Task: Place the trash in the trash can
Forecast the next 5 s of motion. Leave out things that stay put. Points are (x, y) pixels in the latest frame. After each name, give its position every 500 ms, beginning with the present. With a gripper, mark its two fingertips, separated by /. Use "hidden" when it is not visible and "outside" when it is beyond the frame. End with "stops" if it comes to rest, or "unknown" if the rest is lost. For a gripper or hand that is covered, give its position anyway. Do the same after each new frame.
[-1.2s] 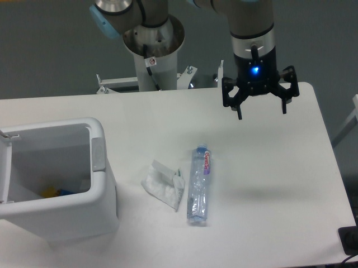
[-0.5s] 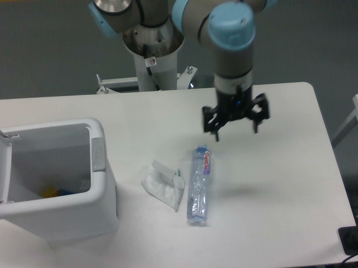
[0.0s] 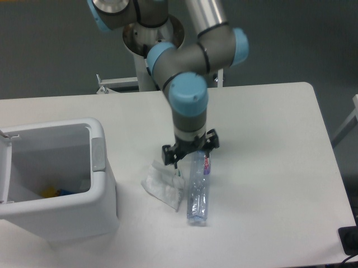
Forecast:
crumpled white wrapper: (164, 185) (163, 186) (161, 187) (165, 189) (140, 173) (97, 156) (42, 159) (73, 186) (71, 188) stops
gripper: (205, 154)/(177, 163) (187, 166)/(159, 177) (165, 175)/(158, 178) (169, 173)/(169, 173) (199, 177)/(199, 177) (105, 135)/(105, 135) (60, 141)/(41, 137) (78, 140)/(29, 126) (227, 151)/(189, 153) (250, 185)/(216, 191) (218, 204)/(188, 202)

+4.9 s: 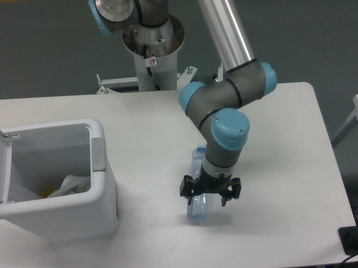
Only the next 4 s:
crumpled white wrapper: (70, 189) (70, 189) (70, 189) (70, 189) (70, 189) (70, 189) hidden (62, 189) (62, 189)
clear plastic bottle: (199, 185) (199, 185) (202, 185) (210, 194) (208, 211) (138, 183) (76, 173) (76, 181) (77, 183)
gripper: (222, 204)/(191, 202) (215, 206)/(185, 204) (210, 208)/(193, 207) (217, 212)/(199, 211) (246, 234)/(220, 239) (174, 191)/(138, 190) (51, 184)/(16, 177) (58, 179)/(1, 167) (230, 153)/(181, 165)

